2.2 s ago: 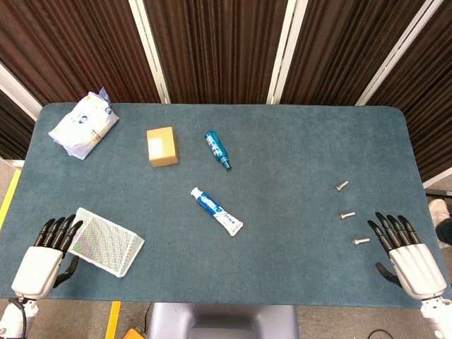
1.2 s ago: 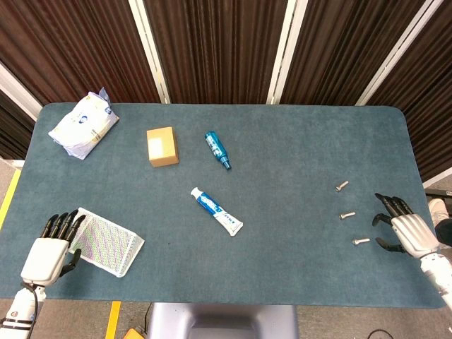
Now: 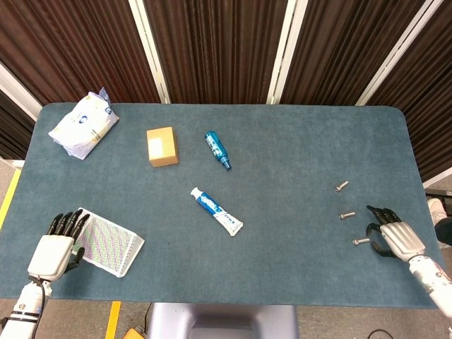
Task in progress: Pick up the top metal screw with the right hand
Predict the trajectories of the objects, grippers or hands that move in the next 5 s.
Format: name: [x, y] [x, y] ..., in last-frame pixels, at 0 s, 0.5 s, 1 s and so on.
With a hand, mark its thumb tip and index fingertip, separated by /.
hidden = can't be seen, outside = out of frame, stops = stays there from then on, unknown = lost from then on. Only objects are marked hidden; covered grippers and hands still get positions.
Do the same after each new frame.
silver metal screw: [361, 241] [361, 241] [361, 241] [362, 242] [361, 242] [358, 240] [355, 239] [352, 240] stops
right robot hand: [371, 242]/[367, 236] [371, 243]/[367, 236] [370, 244]/[366, 238] [369, 244]/[367, 240] [368, 244]/[366, 239] [366, 241]/[364, 236] [362, 240]/[360, 235] [358, 241]/[355, 234] [362, 233]/[357, 224] [363, 222]/[358, 213] [357, 217]/[353, 210]

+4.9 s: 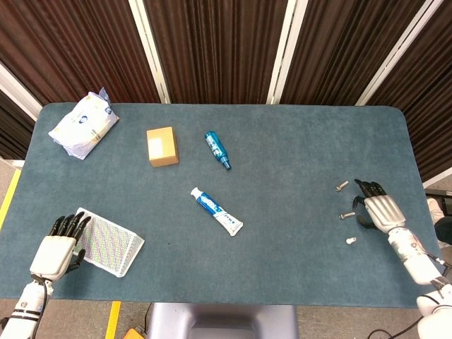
right robot hand: [358, 216]/[354, 210] [355, 218]/[352, 211] [354, 218]/[352, 213] [353, 215]/[352, 210] [358, 213]/[355, 208] [355, 215]/[351, 210] [355, 215]/[350, 210] [359, 208]/[353, 199] [362, 193]/[358, 182] [354, 190]/[350, 178] [350, 191]/[346, 180]

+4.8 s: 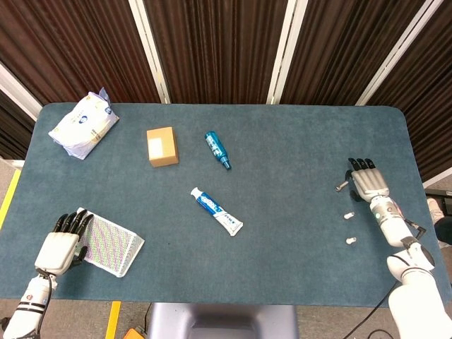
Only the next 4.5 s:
right robot hand: [351, 191]/[347, 180] [350, 191]/[346, 182] [352, 194]/[349, 186] [349, 195]/[347, 189] [349, 196]/[347, 190] [350, 196]/[347, 190] [352, 190]/[350, 185] [353, 191]/[349, 185] [350, 194]/[345, 188] [348, 193]/[342, 187]

